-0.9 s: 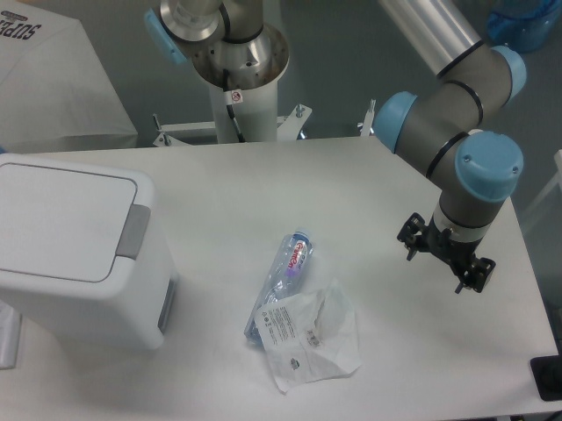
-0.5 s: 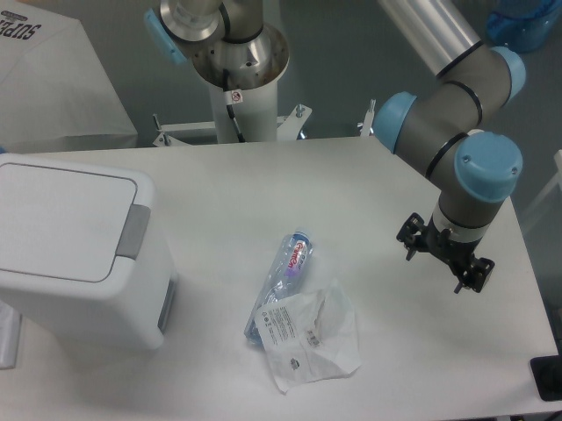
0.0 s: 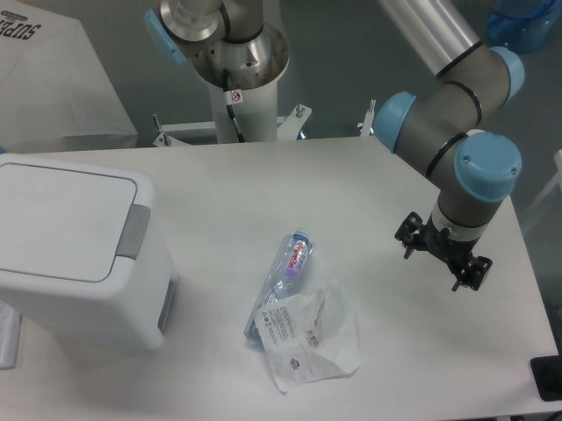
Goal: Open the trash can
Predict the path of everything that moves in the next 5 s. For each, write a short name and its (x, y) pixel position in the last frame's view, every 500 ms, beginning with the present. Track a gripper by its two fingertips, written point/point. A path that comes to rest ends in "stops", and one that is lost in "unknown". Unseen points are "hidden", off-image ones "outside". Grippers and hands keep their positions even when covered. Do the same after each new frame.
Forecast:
white trash can lid: (60, 222) (60, 222) (60, 222) (60, 222) (60, 222) (50, 211) (27, 186) (5, 161) (2, 171) (2, 175) (2, 175)
gripper: (466, 290)/(419, 261) (445, 298)/(395, 273) (389, 307)/(335, 286) (323, 301)/(260, 278) (241, 286)/(177, 255) (206, 274)/(146, 242) (200, 280)/(140, 249) (202, 283)/(143, 252) (204, 280)/(142, 250) (295, 321)/(229, 297) (394, 325)/(333, 306)

